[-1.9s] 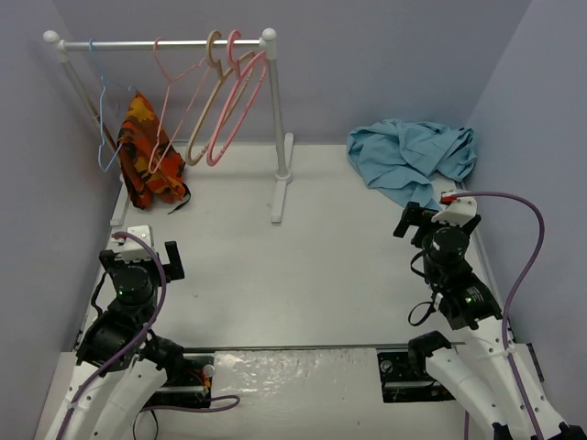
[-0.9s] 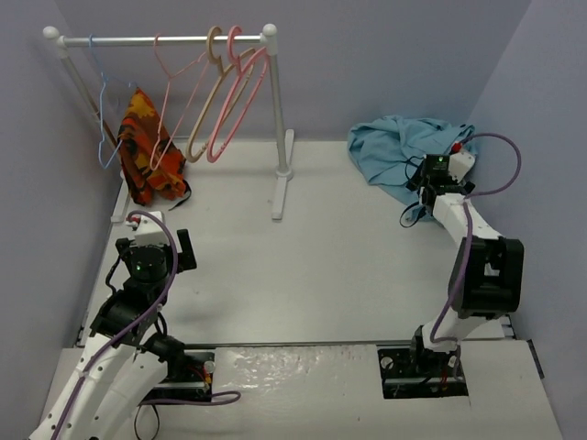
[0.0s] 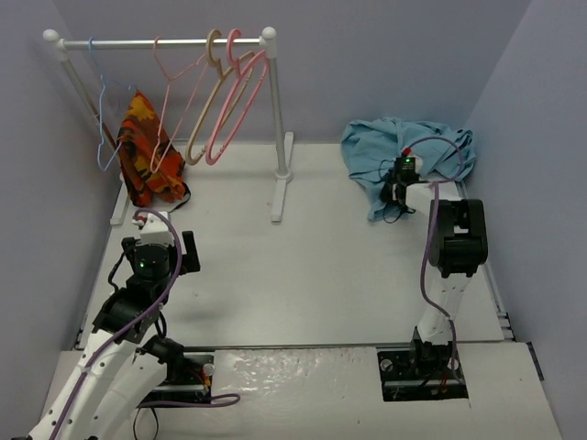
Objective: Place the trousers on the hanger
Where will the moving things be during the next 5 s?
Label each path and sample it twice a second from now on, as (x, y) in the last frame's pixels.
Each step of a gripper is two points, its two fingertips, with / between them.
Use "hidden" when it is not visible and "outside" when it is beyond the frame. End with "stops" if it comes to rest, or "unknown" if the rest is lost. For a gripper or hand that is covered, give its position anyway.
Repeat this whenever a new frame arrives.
light blue trousers: (402, 159) (361, 185) (329, 204) (323, 208) (323, 208) (323, 208) (323, 210) (306, 209) (306, 251) stops
robot's left gripper: (155, 252)/(192, 248) (131, 230)/(171, 224) (164, 235)/(200, 232) (235, 243)/(264, 243) (295, 248)/(320, 247) (301, 243)/(319, 242) (293, 239)/(294, 239) (155, 214)/(156, 213) (141, 257)/(166, 247) (196, 243)/(218, 235) (205, 236)/(227, 222)
robot's right gripper: (379, 198)/(379, 199) (188, 250)/(195, 247) (284, 206)/(311, 206) (352, 215)/(377, 222) (347, 222)/(370, 226) (346, 225)/(369, 229) (364, 227)/(365, 228) (458, 159)/(460, 160) (438, 188)/(461, 206) (351, 225)/(375, 227) (351, 233)/(374, 234)

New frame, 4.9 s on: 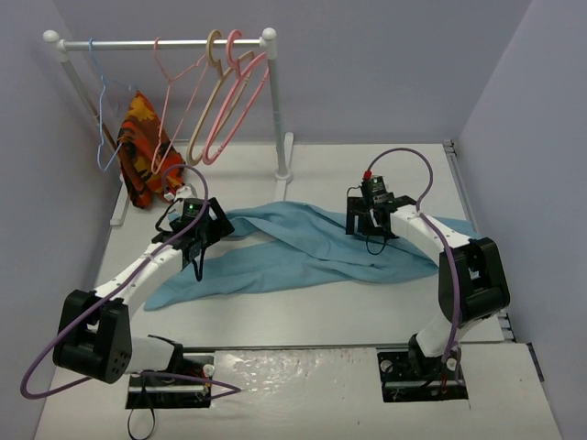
light blue trousers: (306, 251) (306, 251) (302, 251) (297, 251) (297, 248) (294, 242) (293, 242) (293, 242) (293, 242) (293, 242) (301, 234)
robot's left gripper: (207, 238)/(229, 226) (205, 238)/(224, 221) (209, 226)/(209, 226) (196, 236)/(196, 236) (187, 242)/(187, 242) (182, 247)/(182, 247) (184, 240)/(184, 240) stops
robot's right gripper: (350, 232)/(374, 233) (351, 233)/(374, 233) (351, 234)/(374, 233) (356, 236)/(375, 234) (366, 203)/(367, 203) (365, 176)/(392, 179) (434, 209)/(453, 227) (424, 207)/(439, 225) (426, 211)/(436, 225) (433, 220)/(433, 220) (442, 145)/(442, 145)

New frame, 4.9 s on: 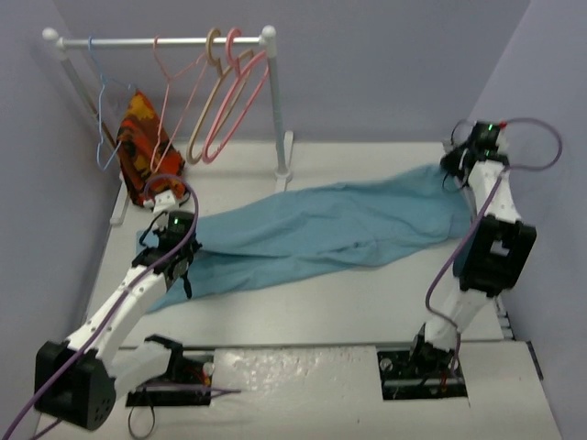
light blue trousers: (303, 234) (296, 235) (290, 236) (290, 236) (290, 236) (290, 236) (287, 232) (280, 229) (273, 228) (271, 227) (269, 227)
robot's left gripper: (185, 241)/(185, 241) (188, 237)/(188, 237) (167, 204)/(191, 195) (184, 262)/(209, 252) (219, 284)/(245, 281) (260, 266)/(284, 276) (276, 257)/(276, 257) (259, 224)/(259, 224) (259, 226)/(259, 226) (244, 229)/(244, 229) (242, 240)/(242, 240)
robot's right gripper: (441, 165)/(441, 165) (422, 132)/(437, 148) (435, 180)/(452, 196) (430, 202)/(445, 215) (438, 207)/(452, 220) (435, 207)/(449, 221) (440, 210)/(453, 225) (451, 206)/(460, 221) (435, 207)/(446, 227) (444, 198)/(445, 199) (435, 157)/(442, 162)

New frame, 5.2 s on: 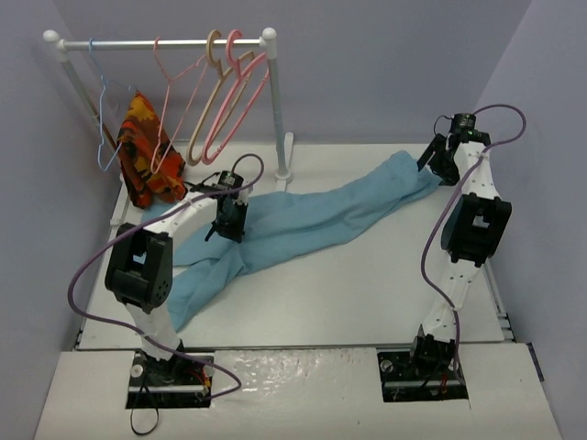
light blue trousers: (268, 227) (266, 227) (262, 228) (262, 229) (268, 239) (274, 250) (269, 255) (269, 256) (275, 247) (281, 234) (283, 237)
robot's left gripper: (241, 240)/(241, 240) (239, 218)/(258, 223) (276, 250)/(291, 262) (293, 243)/(298, 247) (298, 232)/(299, 232) (305, 228)/(305, 228) (298, 247)/(298, 247) (298, 248)/(298, 248) (291, 241)/(291, 241) (276, 194)/(276, 194) (256, 260)/(260, 262)
robot's right gripper: (420, 168)/(436, 180) (414, 171)/(428, 181) (404, 183)/(416, 194) (403, 190)/(414, 201) (408, 185)/(419, 196) (418, 174)/(429, 186) (404, 185)/(414, 195) (403, 193)/(413, 204) (411, 175)/(412, 176) (436, 138)/(438, 139) (451, 224)/(453, 225)

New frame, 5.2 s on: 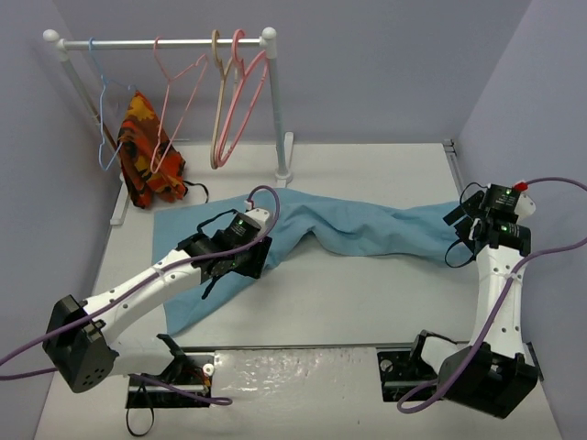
light blue trousers: (283, 240) (283, 240) (283, 240) (295, 235) (310, 233) (315, 234) (314, 234) (313, 234) (307, 238) (297, 243) (291, 246)
pink plastic hanger: (241, 99) (241, 99) (241, 99) (241, 99) (244, 99) (251, 99) stops
beige plastic hanger: (224, 99) (224, 99) (224, 99) (224, 99) (227, 100) (234, 100) stops
robot's left gripper: (248, 263)/(259, 268) (227, 278)/(245, 278) (224, 287)/(228, 286) (223, 256)/(223, 256) (192, 232)/(214, 237) (191, 295)/(215, 291) (202, 284)/(220, 277) (206, 279)/(206, 279) (141, 230)/(141, 230) (140, 250)/(140, 250) (128, 260)/(132, 259)
robot's right gripper: (450, 223)/(467, 242) (384, 213)/(406, 227) (370, 226)/(388, 239) (392, 218)/(409, 232) (379, 211)/(400, 221) (369, 208)/(391, 216) (368, 218)/(391, 226) (368, 217)/(391, 225) (368, 208)/(392, 215) (371, 207)/(395, 214) (388, 214)/(410, 225)

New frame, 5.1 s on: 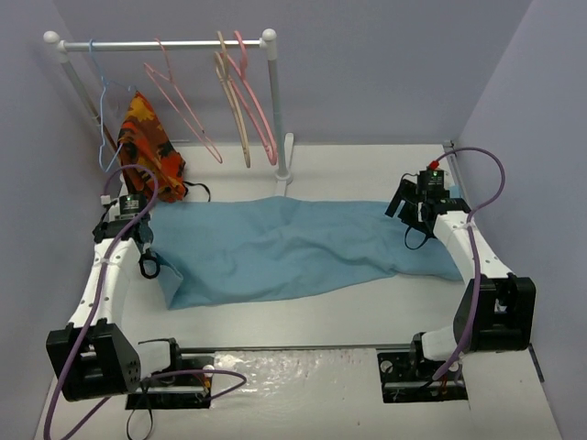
light blue trousers: (290, 247) (277, 252) (273, 255) (273, 255) (272, 255) (267, 254) (262, 253) (261, 252) (271, 255) (283, 258) (283, 258)
robot's left gripper: (120, 264)/(130, 261) (131, 255)/(157, 242) (187, 262)/(211, 253) (204, 226)/(222, 220) (204, 224)/(218, 218) (180, 228)/(192, 220) (212, 222)/(229, 215) (219, 211)/(235, 206) (215, 210)/(230, 202) (209, 210)/(224, 201) (208, 211)/(222, 203)
robot's right gripper: (389, 213)/(411, 224) (377, 218)/(399, 228) (373, 230)/(395, 239) (380, 194)/(396, 201) (366, 207)/(380, 212) (350, 195)/(363, 198) (367, 181)/(385, 185) (401, 224)/(418, 236) (449, 243)/(457, 264) (430, 208)/(445, 225) (394, 204)/(413, 211)

